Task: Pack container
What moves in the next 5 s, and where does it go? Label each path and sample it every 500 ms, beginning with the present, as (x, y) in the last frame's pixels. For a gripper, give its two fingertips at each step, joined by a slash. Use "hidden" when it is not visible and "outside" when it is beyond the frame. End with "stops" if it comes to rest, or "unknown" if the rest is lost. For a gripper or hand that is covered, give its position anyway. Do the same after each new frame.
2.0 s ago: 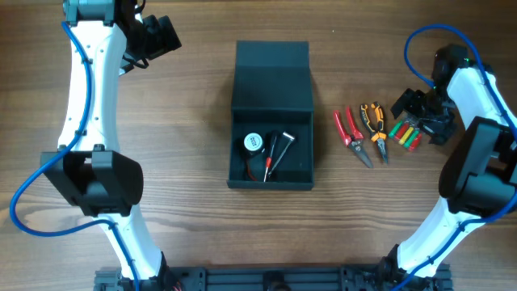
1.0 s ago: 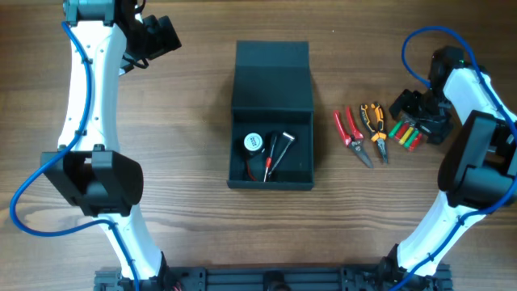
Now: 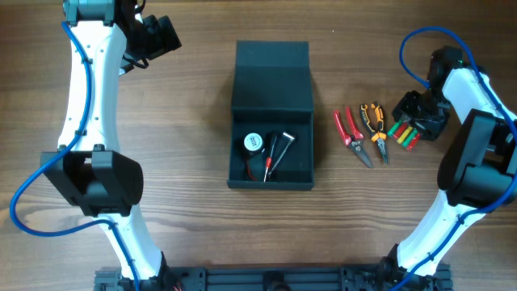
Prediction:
multicolored screwdriver set: (410, 129) (413, 121) (419, 84) (361, 80) (296, 124) (289, 159) stops
robot's right gripper: (398, 121)/(420, 136) (399, 120)/(420, 134) (414, 74)/(437, 88) (362, 57)/(389, 60) (266, 120)/(291, 108) (273, 160)/(298, 153) (250, 117)/(283, 107) (381, 72)/(421, 77) (373, 126)/(406, 132) (372, 115)/(408, 117) (369, 122)/(404, 125)

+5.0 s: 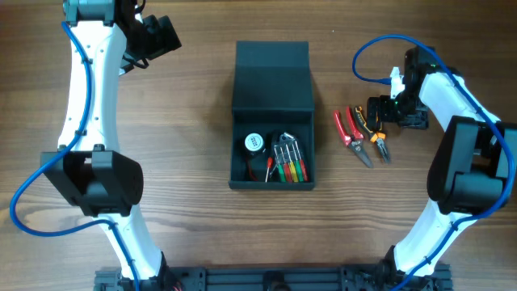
robot's right gripper: (369, 122)/(404, 125) (376, 121)/(396, 125) (378, 120)/(408, 129) (375, 119)/(408, 129) (371, 112)/(402, 123) (365, 118)/(395, 124) (359, 122)/(390, 127) stops

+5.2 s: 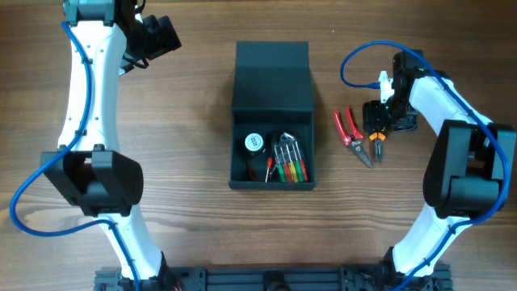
orange and black pliers: (376, 131) (378, 131) (376, 113) (370, 99) (364, 97) (363, 96) (358, 91) (354, 86) (339, 88) (290, 123) (273, 153)
robot's right gripper: (365, 128)/(392, 128) (370, 127)/(387, 128) (366, 115)/(382, 116) (363, 94)/(390, 96) (348, 90)/(383, 88) (356, 99)/(374, 98) (359, 99)/(371, 99) (360, 85)/(372, 84) (334, 89)/(346, 87) (281, 125)/(293, 119) (269, 161)/(280, 155)

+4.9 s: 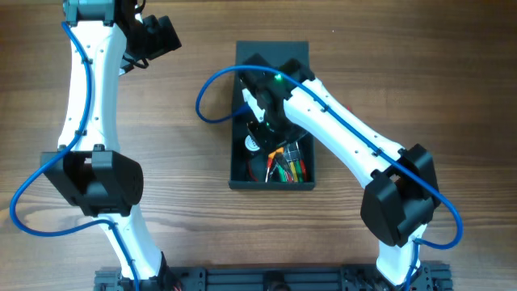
orange and black pliers: (273, 150) (274, 159) (281, 158) (277, 157) (272, 156) (268, 154) stops
red-handled snips: (352, 136) (352, 136) (352, 136) (352, 136) (352, 136) (352, 136) (352, 136) (352, 136) (352, 138) (346, 134) (315, 118)
robot's right gripper: (265, 151)/(276, 145) (268, 166)/(279, 160) (277, 167)/(286, 160) (278, 154)/(287, 146) (273, 153)/(287, 141) (289, 114)/(308, 107) (335, 103)/(365, 101) (333, 138)/(364, 134) (340, 137)/(360, 134) (337, 132)/(350, 130) (337, 91)/(351, 89)

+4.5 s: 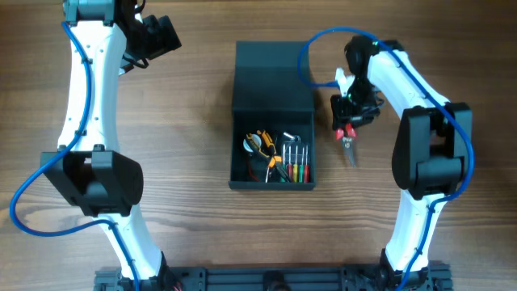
red-handled snips: (346, 134) (312, 117) (287, 121) (277, 149) (277, 152) (275, 150) stops
robot's left gripper: (135, 65)/(174, 47) (135, 65)/(174, 47) (135, 65)/(174, 47) (135, 65)/(174, 47) (135, 65)/(174, 47) (135, 65)/(174, 47) (162, 41)/(162, 41) (219, 86)/(219, 86) (229, 119)/(229, 119) (232, 111)/(232, 111) (233, 113)/(233, 113)
robot's right gripper: (337, 128)/(350, 127) (336, 88)/(349, 87) (252, 121)/(263, 112) (265, 154)/(275, 145) (261, 157)/(278, 142) (232, 81)/(264, 57) (391, 26)/(392, 26) (361, 86)/(361, 86) (347, 108)/(347, 108) (313, 123)/(313, 123) (312, 118)/(312, 118)

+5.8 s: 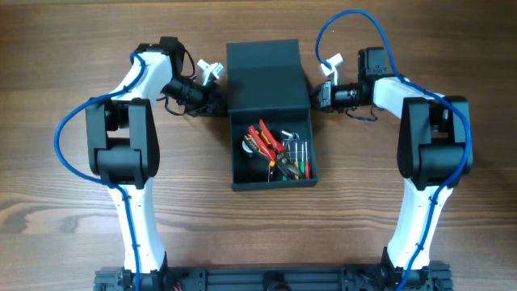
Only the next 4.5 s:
dark box with hinged lid: (270, 115) (268, 110) (267, 107) (269, 118) (272, 143) (273, 148) stops
robot's left gripper: (232, 114)/(232, 114) (220, 91)/(220, 91) (216, 87)/(216, 87) (220, 95)/(220, 95) (236, 90)/(236, 90) (269, 136)/(269, 136) (257, 142)/(295, 146) (205, 91)/(244, 93) stops
robot's right gripper: (300, 101)/(300, 101) (302, 77)/(302, 77) (302, 76)/(302, 76) (305, 72)/(305, 72) (302, 70)/(321, 67) (336, 72)/(371, 78) (335, 64)/(372, 70) (335, 53)/(373, 58) stops

